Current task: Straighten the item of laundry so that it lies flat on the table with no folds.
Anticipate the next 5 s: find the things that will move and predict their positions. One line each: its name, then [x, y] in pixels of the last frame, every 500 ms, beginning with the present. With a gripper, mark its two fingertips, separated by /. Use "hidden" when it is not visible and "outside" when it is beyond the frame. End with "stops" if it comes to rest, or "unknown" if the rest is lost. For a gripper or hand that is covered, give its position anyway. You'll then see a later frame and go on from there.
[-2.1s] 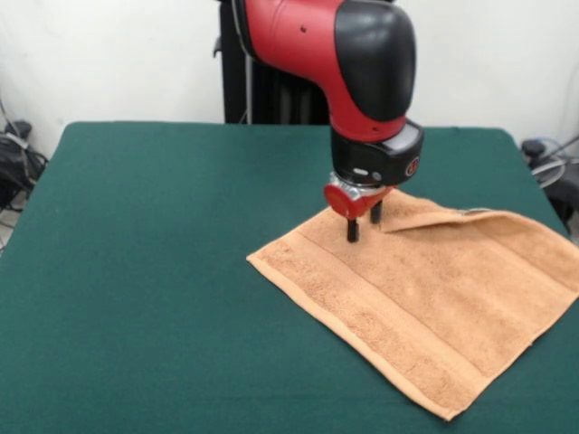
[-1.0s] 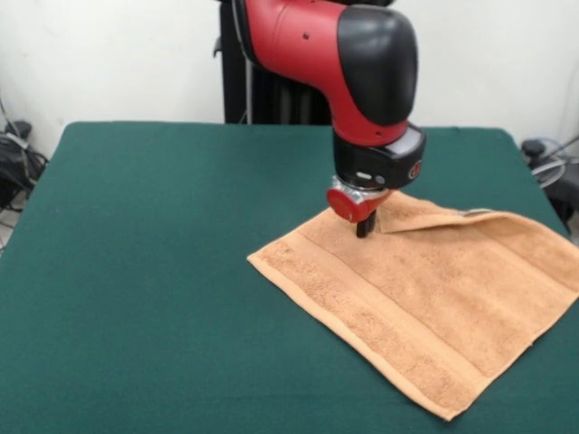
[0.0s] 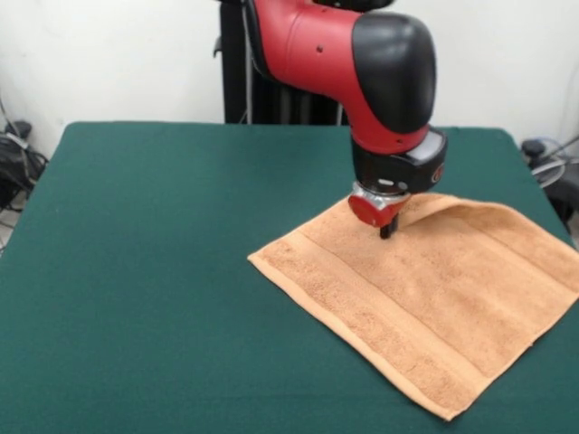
gripper: [385, 230]/[385, 230] [384, 224]/[384, 224] [396, 213]/[396, 213] [404, 212]/[404, 212] [407, 218]/[407, 218] [407, 223]/[407, 223] [406, 223]/[406, 223] [410, 225]/[410, 225] [412, 224]/[412, 224] [412, 232]/[412, 232] [419, 248]/[419, 248]

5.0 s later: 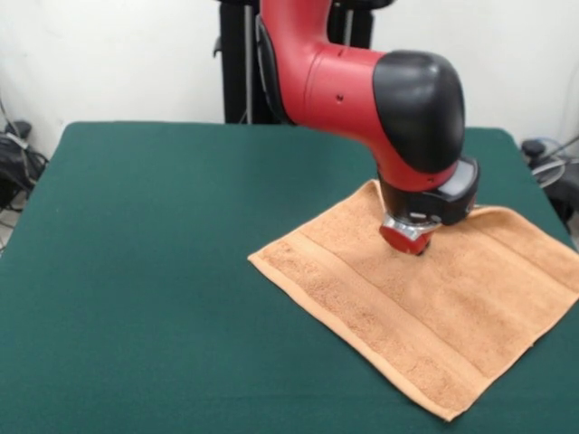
gripper: [421, 249]/[421, 249] [427, 249]/[427, 249] [417, 250]/[417, 250] [414, 248]/[414, 248] [422, 251]/[422, 251] [433, 238]/[433, 238] [457, 210]/[457, 210] [471, 216]/[471, 216] [465, 231]/[465, 231] [459, 224]/[459, 224] [463, 220]/[463, 220]

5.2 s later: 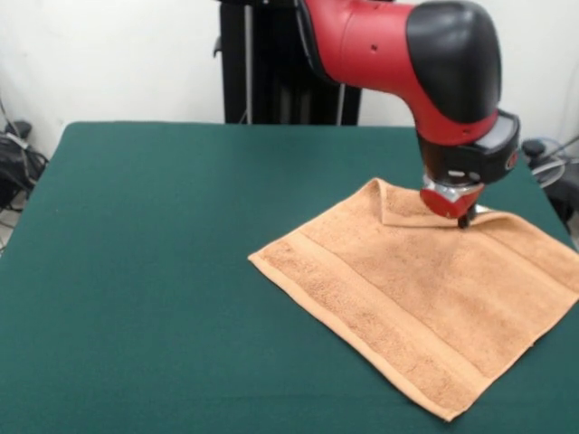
gripper: [464, 221]/[464, 221] [450, 226]/[450, 226] [453, 228]/[453, 228] [455, 229]/[455, 229] [448, 227]/[448, 227] [448, 220]/[448, 220] [422, 179]/[422, 179] [426, 161]/[426, 161] [417, 153]/[417, 153] [411, 140]/[411, 140] [418, 136]/[418, 136]

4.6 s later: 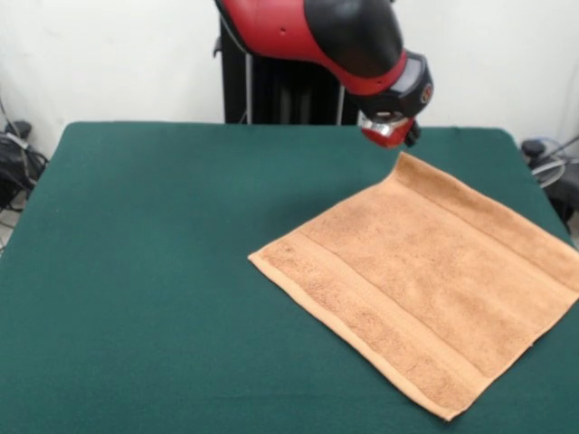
gripper: [412, 138]/[412, 138] [419, 136]/[419, 136] [415, 139]/[415, 139] [409, 145]/[409, 145] [396, 156]/[396, 156] [386, 177]/[386, 177] [393, 177]/[393, 177] [403, 190]/[403, 190] stops

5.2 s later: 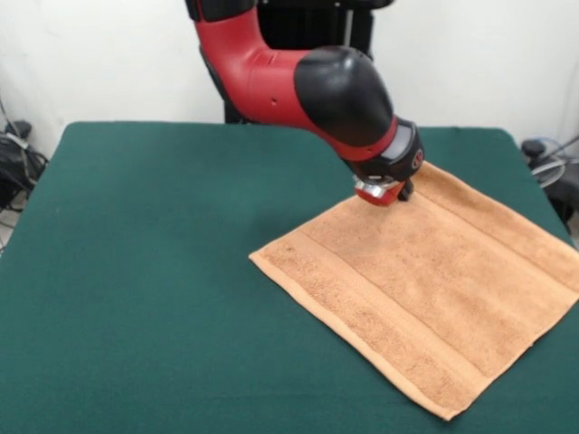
gripper: [405, 193]/[405, 193] [409, 193]/[409, 193] [421, 193]/[421, 193] [425, 195]/[425, 195] [432, 182]/[432, 182] [447, 167]/[447, 167] [440, 187]/[440, 187] [438, 205]/[438, 205] [451, 189]/[451, 189] [453, 182]/[453, 182] [453, 171]/[453, 171]

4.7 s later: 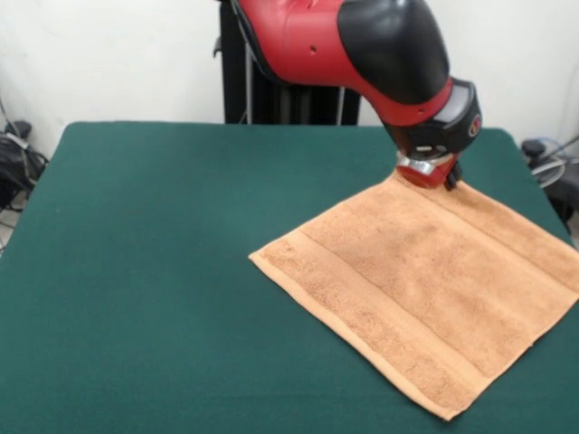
gripper: [452, 176]/[452, 176] [452, 163]/[452, 163] [458, 155]/[458, 155] [449, 149]/[449, 149] [438, 139]/[438, 139] [438, 139]/[438, 139] [428, 141]/[428, 141] [406, 151]/[406, 151] [410, 144]/[410, 144] [410, 143]/[410, 143] [403, 134]/[403, 134]

